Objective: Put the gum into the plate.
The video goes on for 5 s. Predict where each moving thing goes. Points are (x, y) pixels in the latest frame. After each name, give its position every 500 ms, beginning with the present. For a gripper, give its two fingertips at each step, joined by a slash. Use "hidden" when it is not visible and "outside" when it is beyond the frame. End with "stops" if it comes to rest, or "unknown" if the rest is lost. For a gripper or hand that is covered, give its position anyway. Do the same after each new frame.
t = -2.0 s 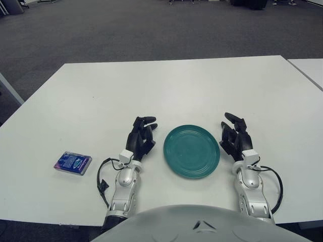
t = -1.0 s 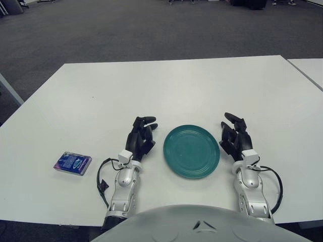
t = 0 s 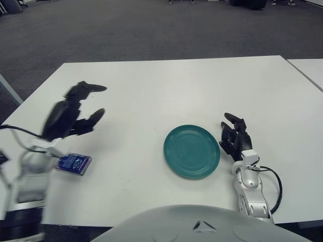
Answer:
left gripper: (104, 109)/(106, 88) (89, 137)/(99, 106) (76, 155)/(91, 122) (64, 171)/(83, 138) (58, 180)/(81, 147) (58, 184)/(82, 151) stops
right gripper: (224, 126)/(225, 114) (224, 126)/(225, 115) (225, 126)/(225, 115) (227, 127)/(227, 115) (228, 127)/(227, 115) (228, 128)/(228, 115) (229, 128)/(229, 115) (229, 128)/(229, 116) (230, 128)/(229, 116) stops

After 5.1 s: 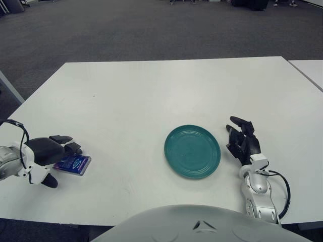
left gripper: (57, 186)/(82, 153) (58, 185)/(83, 152) (103, 151)/(108, 141) (100, 144)/(103, 139) (102, 138)/(105, 136) (101, 142)/(106, 137) (99, 150)/(110, 133) (91, 159)/(108, 125) (88, 161)/(105, 124) stops
right gripper: (232, 129)/(231, 118) (232, 129)/(231, 118) (231, 129)/(230, 118) (235, 130)/(233, 120) (236, 130)/(234, 120) (237, 131)/(235, 120) (238, 131)/(235, 120) (238, 131)/(235, 120) (239, 131)/(236, 120) (240, 131)/(237, 120) (243, 131)/(239, 121)

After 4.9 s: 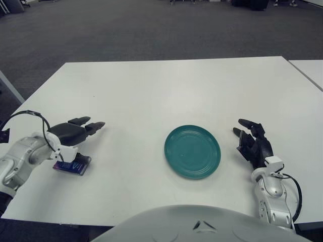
blue gum pack: (72, 164) (42, 164) (37, 164) (37, 164) (37, 164) (37, 164) (37, 164) hidden hidden hidden hidden
left gripper: (89, 161)/(105, 123) (93, 164)/(106, 131) (104, 158)/(114, 127) (106, 156)/(115, 129) (105, 159)/(116, 132) (101, 144)/(106, 120) (96, 131)/(95, 114) (69, 137)/(65, 125) (76, 134)/(70, 122) (66, 138)/(57, 126) (67, 151)/(57, 141)
right gripper: (242, 131)/(239, 120) (246, 131)/(241, 121) (250, 129)/(245, 119) (251, 128)/(246, 118) (251, 127)/(246, 117) (250, 127)/(245, 117) (250, 128)/(245, 118) (250, 129)/(245, 119) (249, 128)/(244, 118) (251, 128)/(245, 118) (252, 127)/(245, 117)

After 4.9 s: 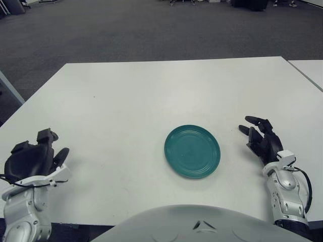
blue gum pack: hidden (37, 164) (38, 158) (38, 154) (36, 153) (36, 153) (36, 153) (36, 153) (36, 153) hidden hidden
left gripper: (68, 149)/(58, 138) (65, 160)/(55, 154) (66, 158)/(58, 157) (66, 155)/(61, 157) (73, 151)/(70, 153) (92, 148)/(91, 147) (111, 145)/(113, 142) (125, 144)/(126, 141) (119, 141)/(119, 138) (90, 136)/(86, 130) (63, 137)/(52, 125)
right gripper: (251, 127)/(245, 117) (253, 126)/(246, 117) (255, 125)/(248, 116) (258, 124)/(251, 116) (261, 124)/(255, 115) (261, 124)/(255, 115) (262, 124)/(256, 115) stops

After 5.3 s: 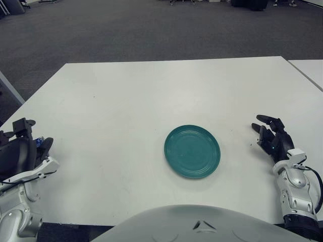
blue gum pack: (36, 153) (37, 152) (38, 150) (41, 147) (44, 144) (48, 141) (58, 137) (77, 132) (98, 130) (111, 127) (126, 123)
left gripper: (51, 138)/(35, 123) (49, 148)/(32, 133) (45, 156)/(30, 141) (53, 149)/(39, 137) (60, 143)/(46, 133) (63, 140)/(50, 131) (73, 138)/(61, 127) (90, 134)/(81, 123) (108, 133)/(102, 122) (120, 132)/(115, 119) (135, 129)/(132, 116)

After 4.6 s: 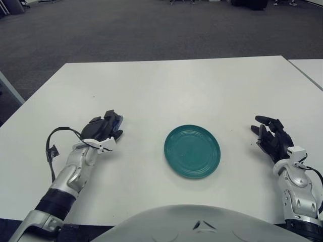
blue gum pack: (114, 126) (130, 123) (144, 123) (145, 123) (148, 123) (153, 128) (151, 132) (148, 133) stops
left gripper: (122, 131)/(118, 118) (138, 128)/(135, 115) (152, 130)/(150, 115) (154, 129)/(152, 115) (155, 130)/(155, 117) (157, 142)/(160, 127) (152, 150)/(158, 133) (146, 148)/(153, 134) (144, 142)/(151, 131) (155, 127)/(153, 106) (156, 126)/(153, 99)

